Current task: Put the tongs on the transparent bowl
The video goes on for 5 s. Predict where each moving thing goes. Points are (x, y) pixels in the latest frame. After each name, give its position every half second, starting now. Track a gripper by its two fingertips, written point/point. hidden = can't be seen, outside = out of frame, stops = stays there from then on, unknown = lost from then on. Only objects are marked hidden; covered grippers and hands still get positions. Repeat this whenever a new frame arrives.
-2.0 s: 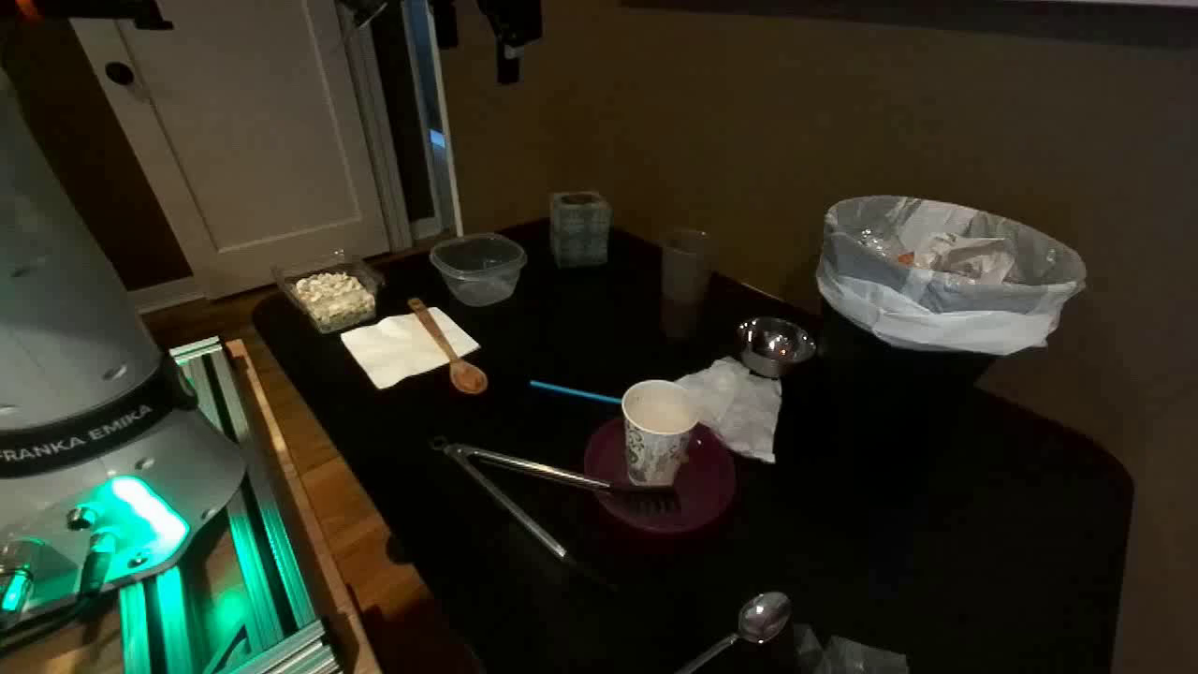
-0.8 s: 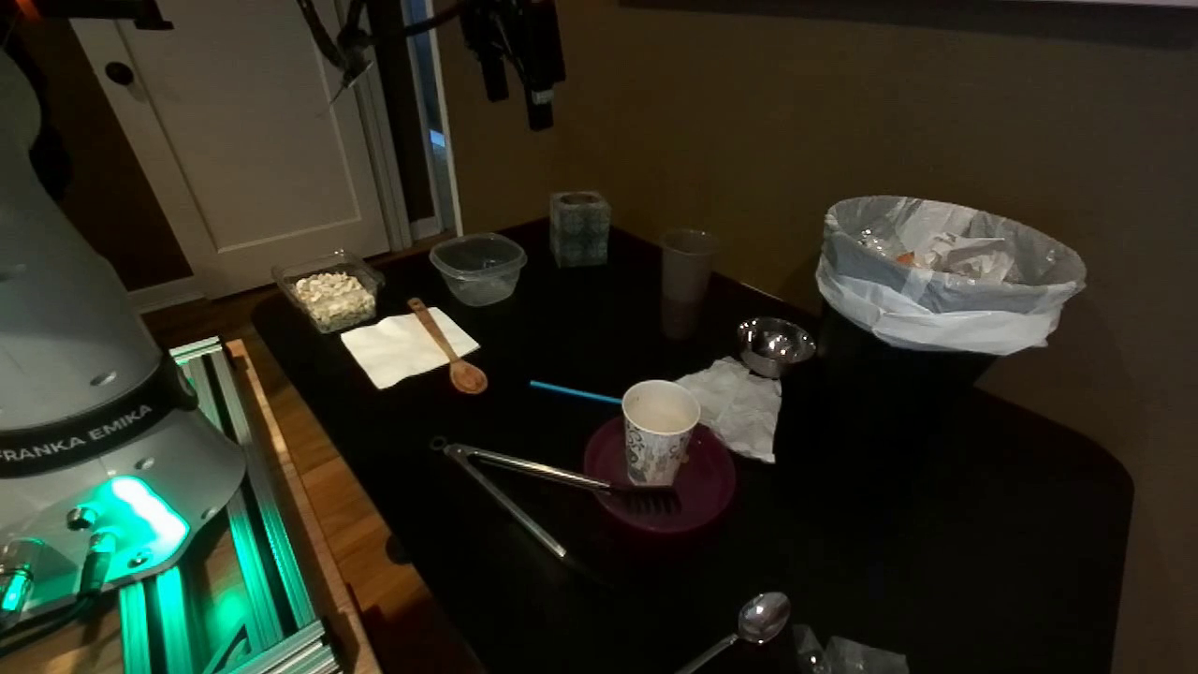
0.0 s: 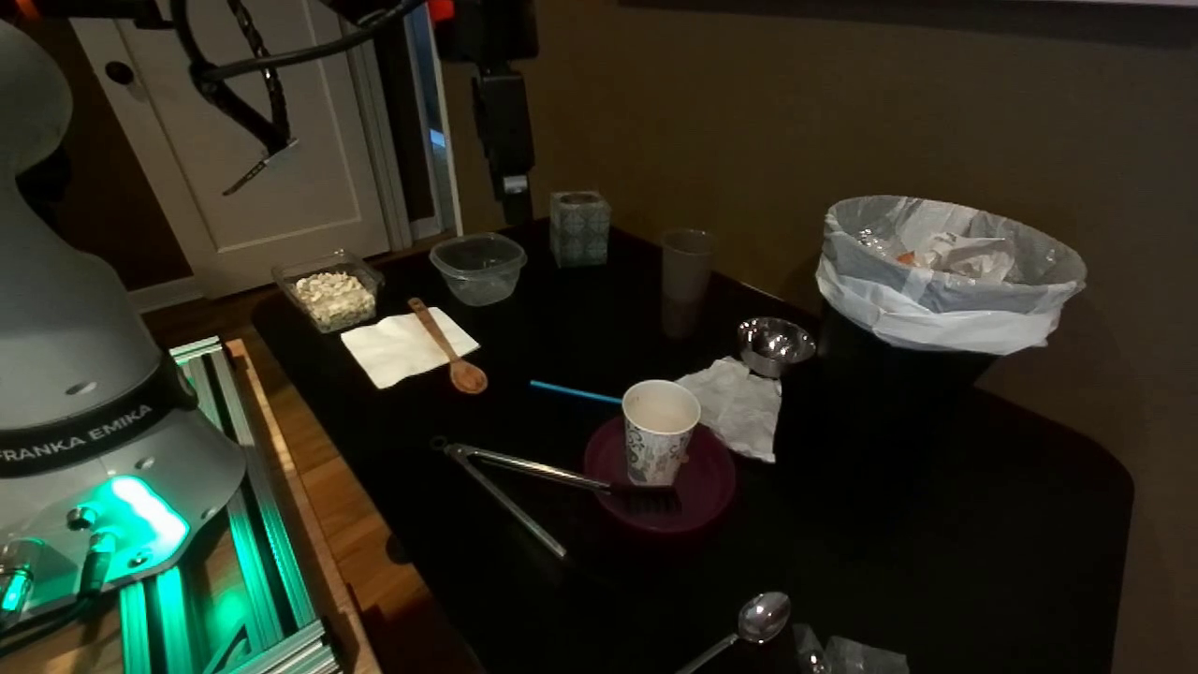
gripper: (522, 221)/(508, 202) (493, 285)/(509, 257) (422, 372)/(465, 343) (418, 375)/(462, 345) (426, 390)/(484, 352) (447, 425)/(509, 385) (452, 422)/(510, 379) (480, 451)/(527, 395) (479, 458)/(525, 402) (515, 471)/(557, 410) (501, 518)/(542, 454)

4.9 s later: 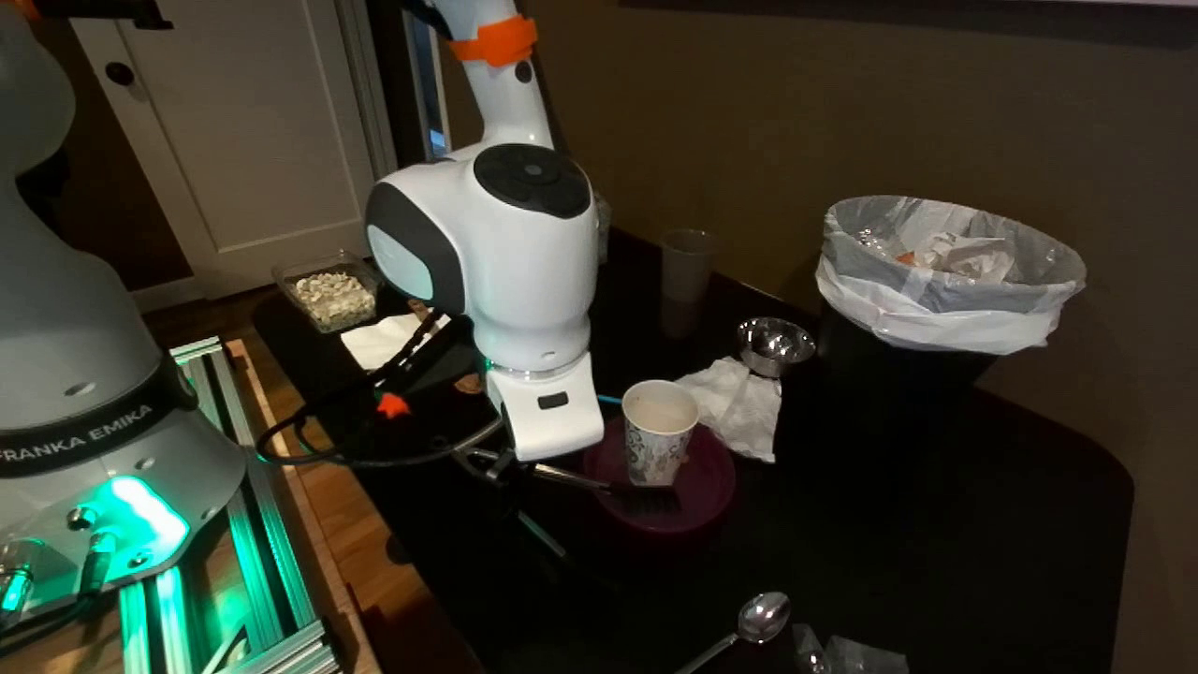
metal tongs with black tips: (552, 500) (552, 500) (552, 500) (552, 500) (552, 500) (552, 500) (552, 500) (552, 500) (556, 502) (570, 507) (580, 521)
gripper: (512, 507)/(552, 444) (472, 531)/(520, 471) (454, 518)/(507, 463) (456, 481)/(507, 429) (463, 464)/(506, 410) (474, 469)/(511, 411) (481, 487)/(523, 430) (487, 491)/(534, 437) (501, 491)/(546, 438) (512, 497)/(546, 456) (538, 486)/(553, 467)

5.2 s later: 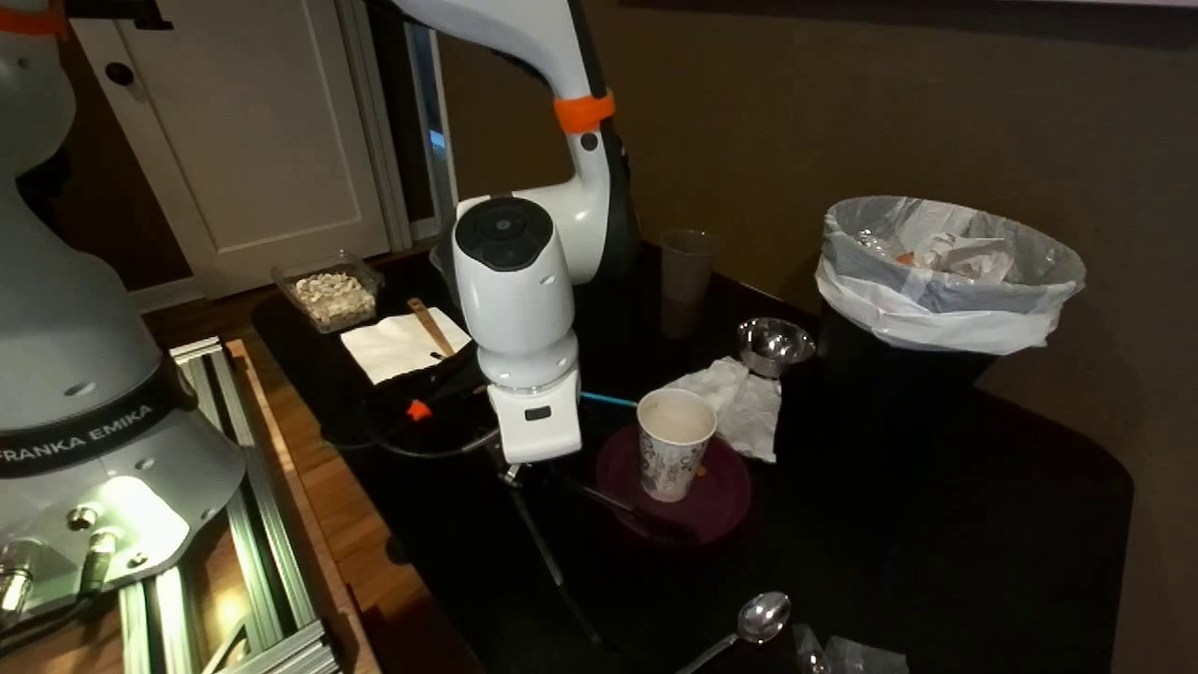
metal tongs with black tips: (582, 528) (594, 525) (605, 523) (636, 481) (659, 425) (630, 336) (568, 256) (511, 218) (453, 180) (405, 171) (357, 163)
gripper: (550, 480)/(557, 472) (566, 485)/(573, 477) (566, 480)/(572, 471) (603, 443)/(608, 434) (620, 405)/(623, 396) (609, 328)/(610, 320) (537, 255)/(536, 247) (517, 241)/(515, 234) (419, 188)/(414, 182) (396, 180)/(391, 174) (325, 162)/(317, 158)

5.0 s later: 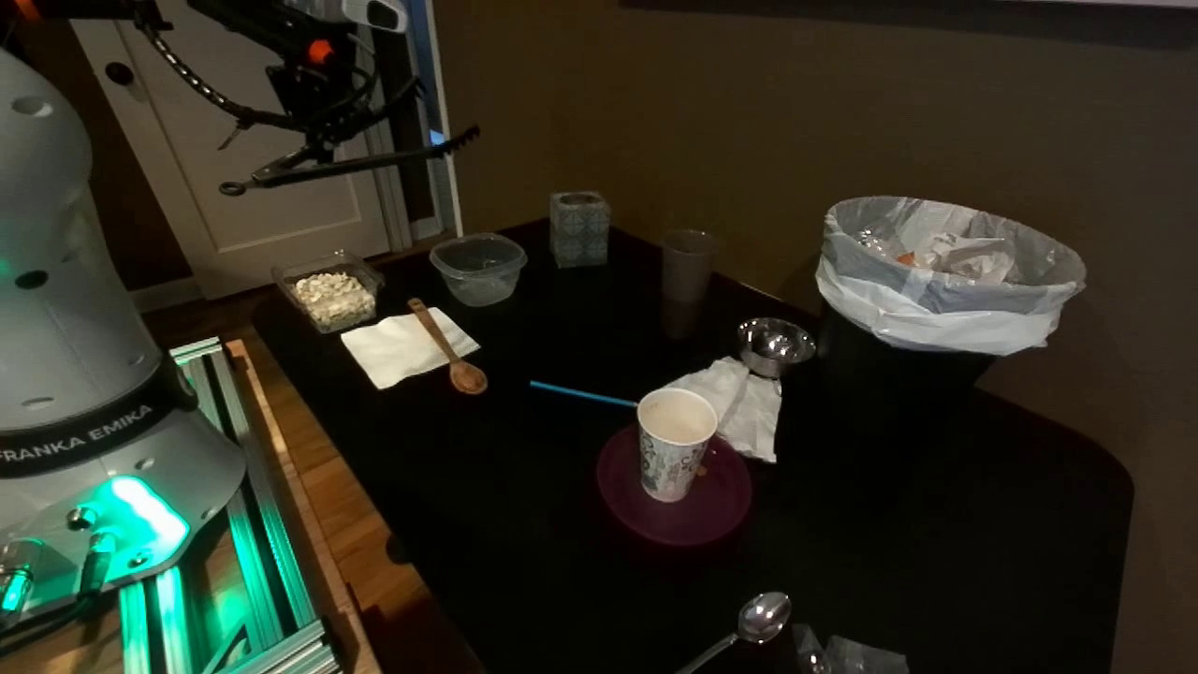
metal tongs with black tips: (357, 163) (349, 158) (341, 154) (369, 161) (409, 169) (425, 176) (446, 189) (467, 202) (474, 212) (478, 222) (481, 231)
gripper: (325, 162)/(317, 158) (286, 158)/(277, 155) (292, 156)/(283, 154) (346, 170)/(338, 169) (399, 178)/(392, 177) (398, 178)/(390, 176) (433, 180)/(426, 179) (459, 218)/(452, 218) (455, 229)/(448, 230) (463, 242)/(456, 242) (470, 246)/(463, 246)

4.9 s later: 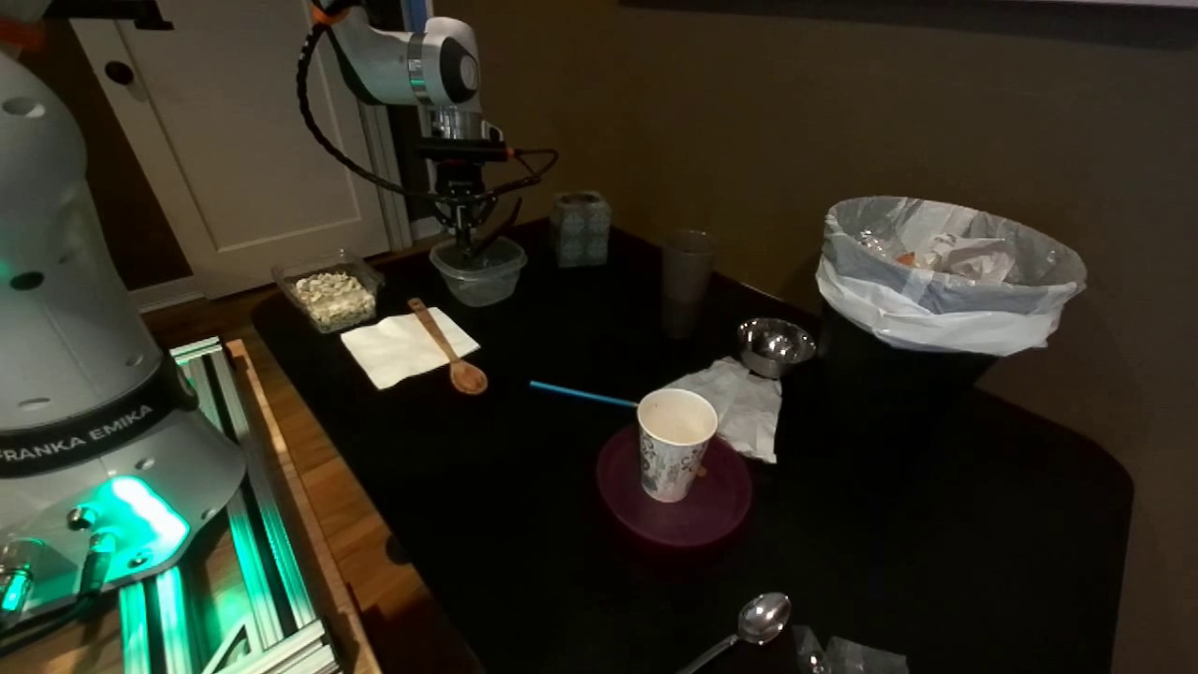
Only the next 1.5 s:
gripper: (469, 245)/(463, 245) (471, 254)/(464, 254) (481, 251)/(452, 251) (488, 216)/(440, 218)

